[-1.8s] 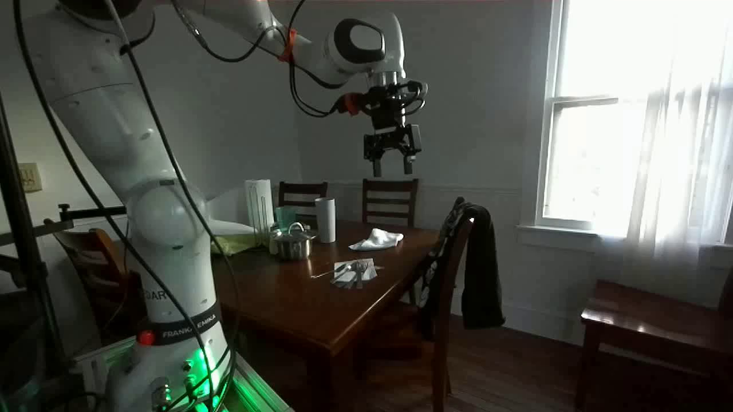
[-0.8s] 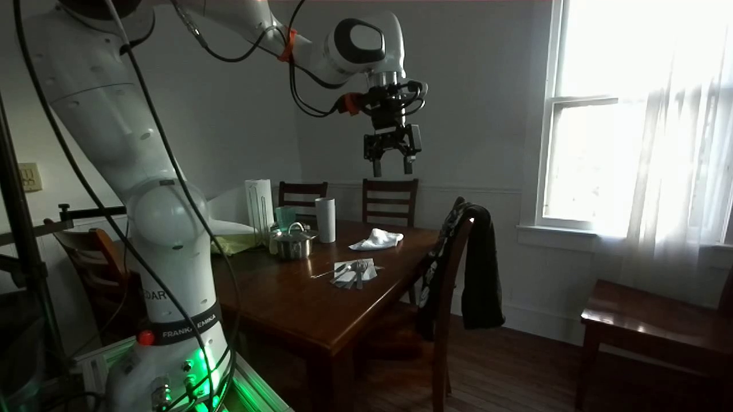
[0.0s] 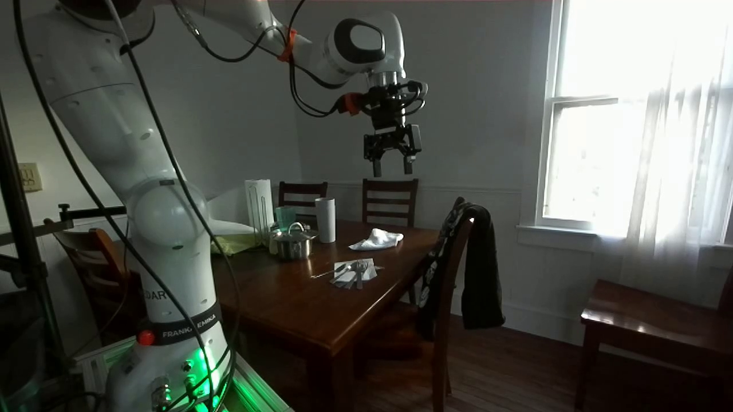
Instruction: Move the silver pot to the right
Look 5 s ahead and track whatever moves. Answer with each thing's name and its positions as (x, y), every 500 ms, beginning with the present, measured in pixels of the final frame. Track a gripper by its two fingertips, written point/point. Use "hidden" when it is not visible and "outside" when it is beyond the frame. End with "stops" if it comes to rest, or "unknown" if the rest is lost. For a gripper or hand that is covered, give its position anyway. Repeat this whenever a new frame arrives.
gripper: (409, 174)/(381, 177) (409, 174)/(381, 177) (395, 171)/(366, 175) (350, 178)/(321, 180) (312, 183)/(283, 186) (310, 182)/(281, 185) (309, 184)/(280, 187) (307, 196)/(279, 199) (306, 211)/(279, 214) (300, 225)/(275, 227) (301, 234)/(277, 236)

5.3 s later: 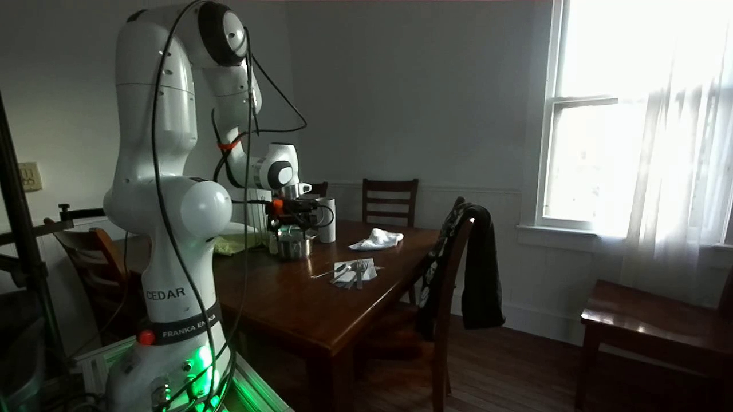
silver pot: (293, 243) (293, 243) (293, 243) (294, 243) (302, 243) (322, 243) (341, 243) (358, 243) (367, 244) stops
gripper: (303, 238)/(279, 240) (306, 243)/(283, 245) (304, 245)/(291, 247) (299, 247)/(292, 248) (306, 247)/(299, 248) (321, 247)/(314, 247) (338, 247)/(332, 247) (351, 245)/(344, 245) (357, 246)/(350, 245) stops

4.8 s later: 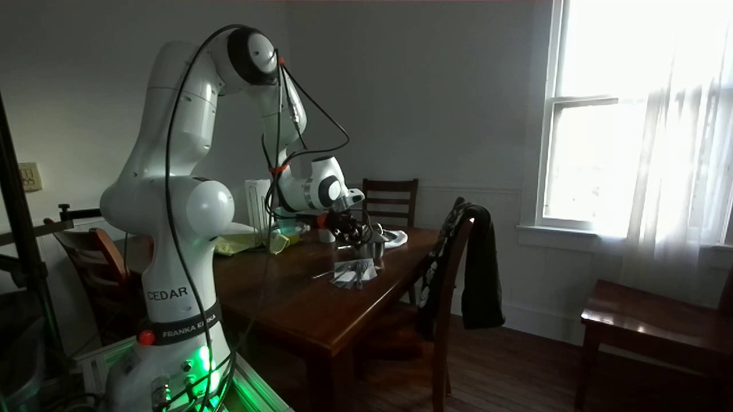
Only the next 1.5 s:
gripper: (358, 248)/(350, 248) (361, 244)/(342, 244) (358, 240)/(336, 241) (353, 216)/(331, 218)

